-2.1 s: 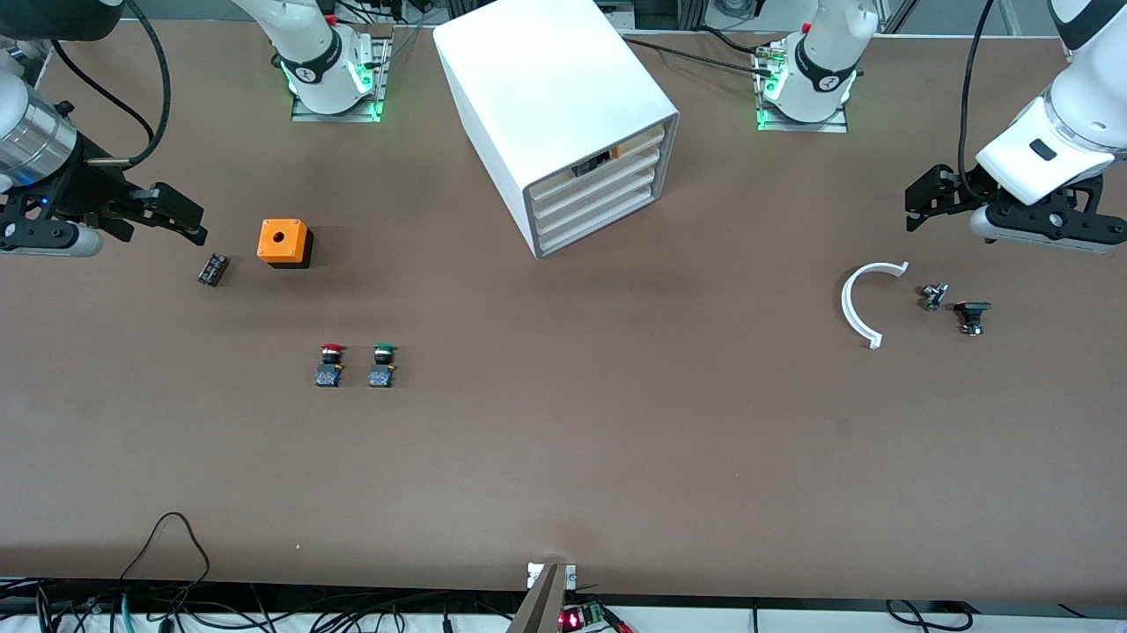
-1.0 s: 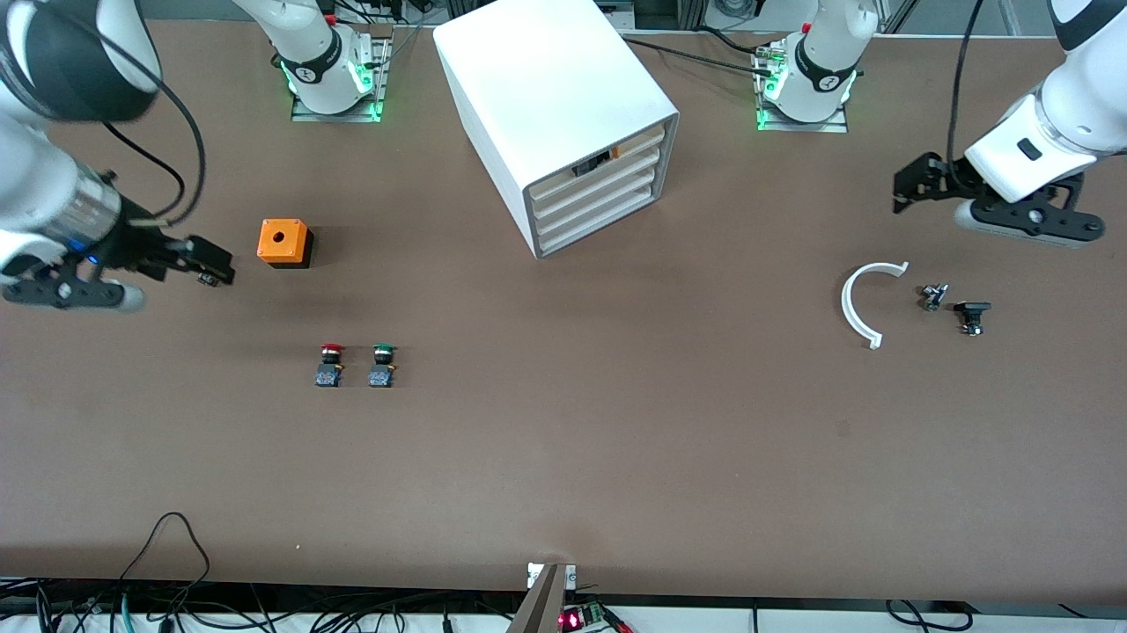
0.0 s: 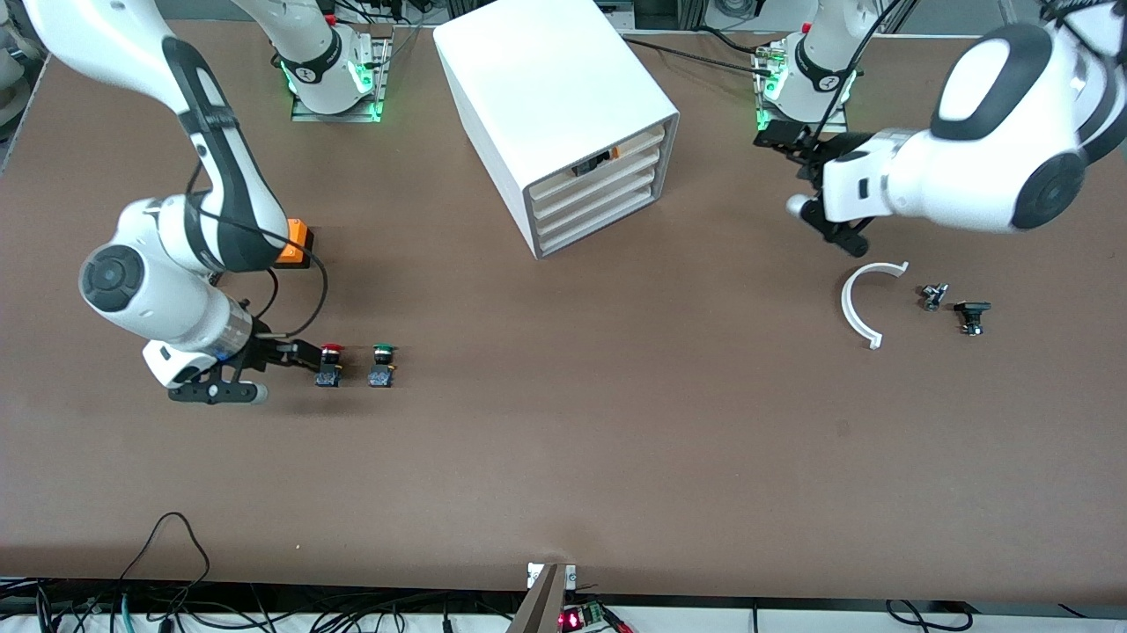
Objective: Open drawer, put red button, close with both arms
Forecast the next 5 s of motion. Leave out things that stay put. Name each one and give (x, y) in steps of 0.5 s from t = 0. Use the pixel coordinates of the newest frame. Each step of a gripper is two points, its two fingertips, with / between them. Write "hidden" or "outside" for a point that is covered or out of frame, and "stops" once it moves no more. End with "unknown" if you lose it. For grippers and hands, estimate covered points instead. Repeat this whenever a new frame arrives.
red push button: (329, 366) (329, 366) (329, 366) (329, 365) (324, 360) (322, 354) (364, 341) (448, 319) (546, 272) (611, 251) (645, 252)
white cabinet drawer: (570, 135) (570, 135) (570, 135) (570, 135) (570, 135) (575, 142) (592, 168) (619, 211) (625, 222) stops
robot's left gripper: (756, 140)/(794, 171) (709, 182)/(731, 216) (645, 181)/(660, 210) (633, 172)/(640, 193) (616, 165)/(621, 182) (614, 169)/(615, 173) (639, 209)/(640, 212) (667, 253)/(668, 256) (675, 262)/(679, 278) (690, 259)/(705, 285) (733, 261)/(763, 282)
robot's right gripper: (265, 367)/(314, 368) (291, 388)/(336, 389) (305, 382)/(348, 382) (320, 382)/(338, 381) (313, 378)/(332, 378) (307, 372)/(328, 374) (346, 361)/(367, 367) (427, 337)/(447, 348) (524, 286)/(541, 302) (596, 253)/(610, 269) (624, 258)/(635, 274)

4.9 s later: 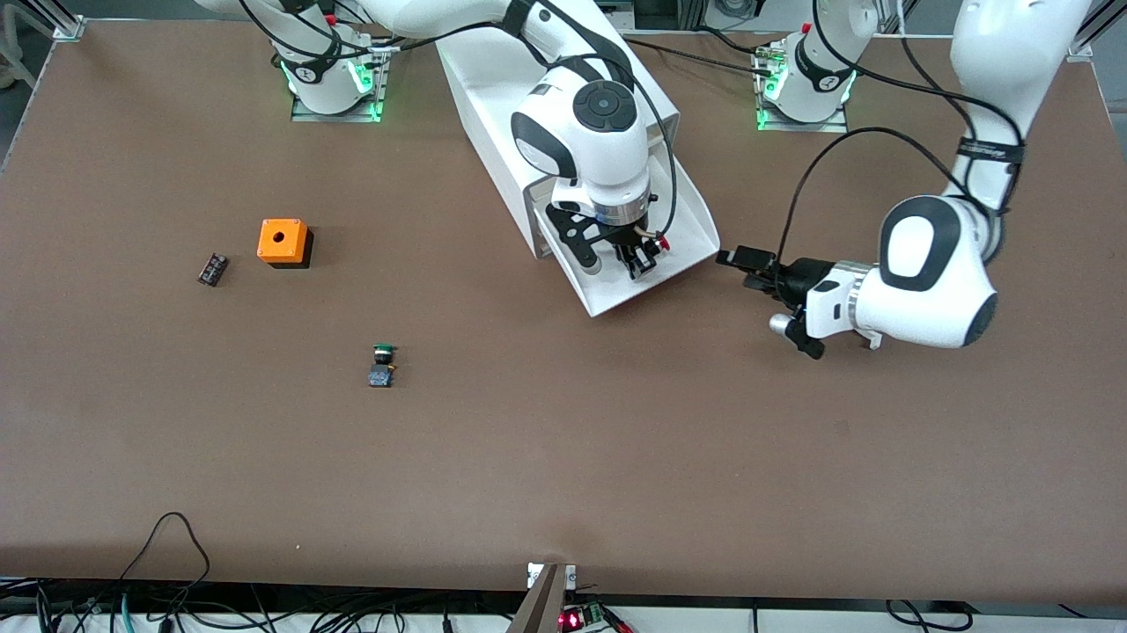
red push button: (645, 251) (646, 256) (646, 260) (646, 260) (646, 260) (646, 259) (643, 253) (630, 234) (615, 211) (603, 192) hidden
white cabinet drawer: (625, 222) (625, 222) (625, 222) (625, 222) (625, 222) (625, 221) (621, 214) (609, 195) (594, 172) (582, 153) (575, 142)
robot's left gripper: (716, 257)/(740, 280) (790, 275)/(837, 292) (840, 307)/(898, 325) (782, 331)/(837, 325) (687, 327)/(733, 309) (654, 306)/(697, 287) (642, 290)/(685, 273) (628, 271)/(673, 256) (610, 248)/(654, 233) (599, 228)/(643, 214) (589, 213)/(633, 199)
robot's right gripper: (622, 258)/(633, 275) (620, 254)/(640, 283) (568, 280)/(602, 319) (427, 328)/(477, 355) (295, 354)/(350, 366) (205, 339)/(266, 340) (162, 285)/(228, 285) (137, 273)/(205, 275) (113, 275)/(184, 279) (119, 287)/(189, 292) (123, 279)/(191, 284)

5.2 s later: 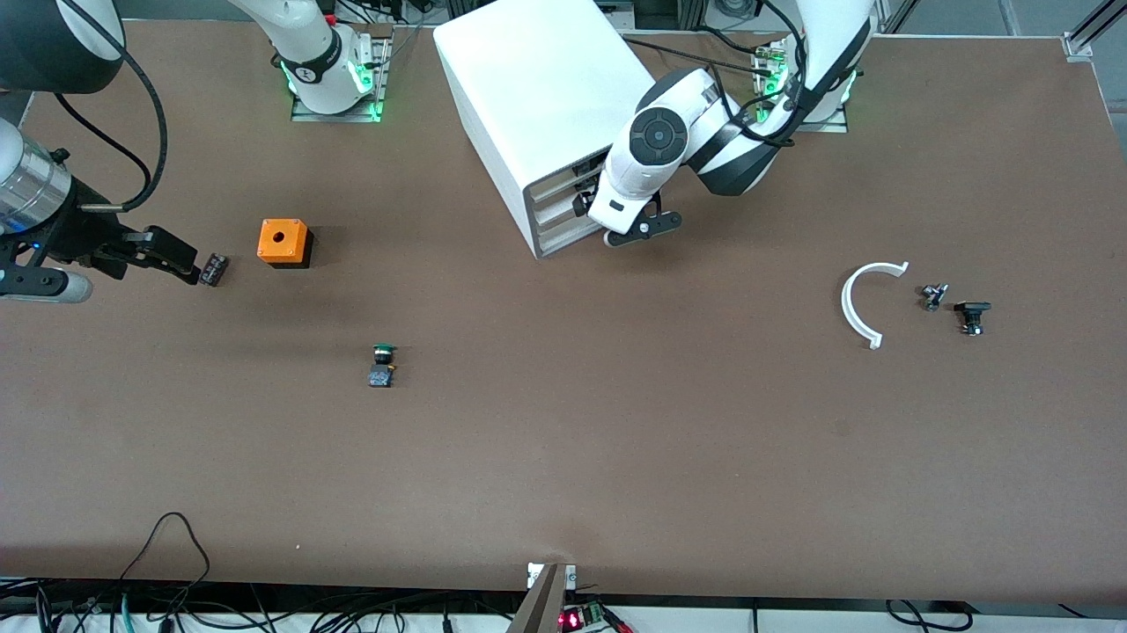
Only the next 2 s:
robot's left gripper: (588, 211)/(632, 197) (587, 207)/(631, 194) (589, 206)/(634, 192) (669, 243)/(724, 237) (785, 278)/(848, 290)

